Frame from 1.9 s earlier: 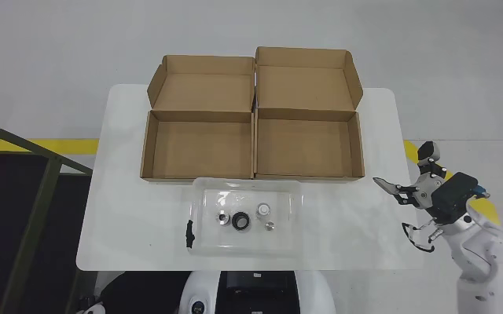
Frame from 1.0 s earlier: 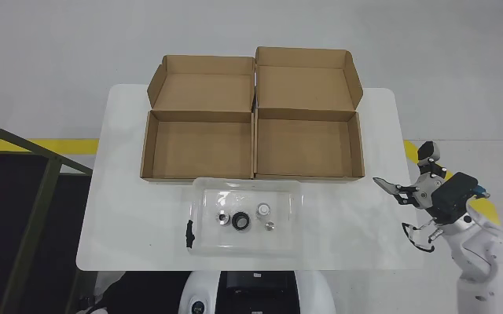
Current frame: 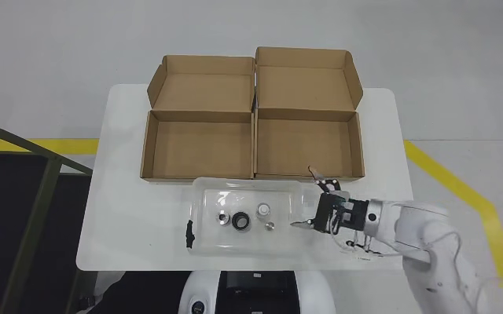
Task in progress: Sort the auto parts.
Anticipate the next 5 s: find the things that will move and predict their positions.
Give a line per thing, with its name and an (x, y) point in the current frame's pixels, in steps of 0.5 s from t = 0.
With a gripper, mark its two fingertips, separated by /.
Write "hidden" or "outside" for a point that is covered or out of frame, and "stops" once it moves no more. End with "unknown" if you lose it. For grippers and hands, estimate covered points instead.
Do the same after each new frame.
white plastic bottle: (263, 211) (263, 211) (263, 211) (263, 211) (263, 211) (263, 211) (264, 212) (263, 196) (297, 161) (324, 136) (325, 131)
robot's right gripper: (292, 226)/(306, 169) (273, 243)/(275, 185) (261, 244)/(261, 189) (261, 230)/(261, 191) (260, 224)/(260, 195) (259, 218)/(259, 203) (261, 220)/(261, 202) (260, 206)/(261, 184) (292, 169)/(296, 142) (318, 141)/(324, 112) (307, 152)/(311, 124)

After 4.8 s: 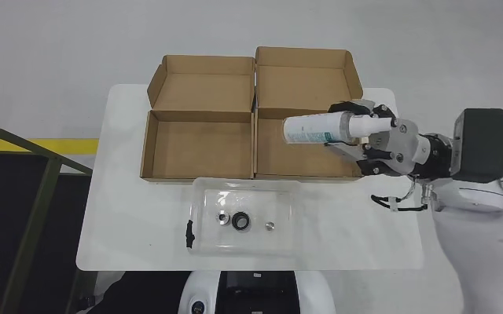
white plastic bottle: (334, 128) (311, 135) (289, 143) (277, 145) stops
robot's right gripper: (327, 140)/(333, 110) (279, 160)/(283, 137) (274, 153)/(279, 136) (272, 149)/(277, 136) (270, 145)/(276, 133) (266, 157)/(283, 118) (270, 189)/(282, 134) (273, 232)/(277, 175) (273, 244)/(273, 191) (274, 245)/(271, 197) (270, 239)/(267, 208)

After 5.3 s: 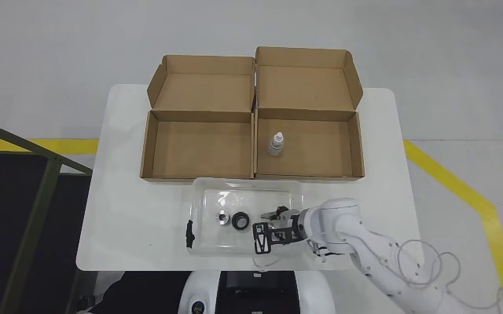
small metal part with yellowish cap: (270, 226) (269, 226) (263, 225) (269, 202) (307, 165) (327, 147) (307, 143) (300, 142) (302, 144) (304, 146) hidden
robot's right gripper: (269, 235)/(266, 214) (265, 228)/(264, 221) (259, 228)/(258, 220) (261, 215)/(261, 203) (308, 166)/(311, 150) (324, 150)/(329, 134) (300, 149)/(303, 136) (298, 144)/(301, 135) (298, 143)/(301, 137) (298, 150)/(301, 144) (297, 149)/(299, 144)

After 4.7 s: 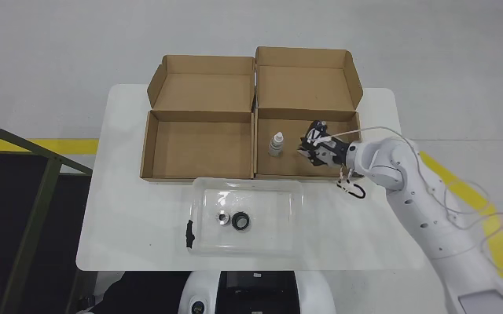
robot's right gripper: (298, 149)/(301, 143) (296, 150)/(299, 145) (289, 161)/(301, 136) (288, 167)/(306, 124) (283, 198)/(295, 144) (268, 231)/(270, 174) (259, 244)/(256, 189) (249, 248)/(243, 198) (242, 247)/(236, 202) (236, 234)/(233, 213) (233, 237)/(229, 214)

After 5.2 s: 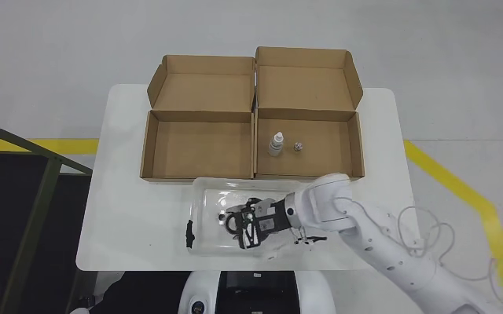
black cylindrical sleeve: (236, 223) (237, 205) (252, 177) (280, 149) (297, 143) (297, 141) (270, 147) (244, 153) (232, 150) (230, 152) (230, 155)
robot's right gripper: (234, 236)/(230, 211) (232, 227)/(228, 199) (244, 193)/(245, 159) (285, 160)/(290, 118) (310, 155)/(317, 110) (286, 166)/(292, 126) (251, 176)/(255, 144) (233, 169)/(238, 143) (225, 160)/(231, 138) (223, 160)/(230, 141) (224, 163)/(230, 145)

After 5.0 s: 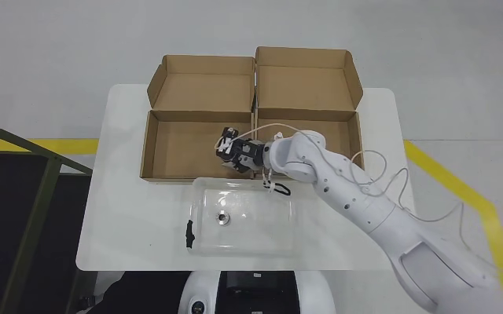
robot's right gripper: (224, 163)/(230, 145) (224, 166)/(231, 145) (219, 167)/(230, 132) (218, 197)/(224, 145) (229, 235)/(229, 177) (228, 239)/(226, 188) (226, 240)/(223, 196) (222, 236)/(219, 202) (219, 228)/(217, 208) (215, 229)/(213, 212) (209, 225)/(208, 204)

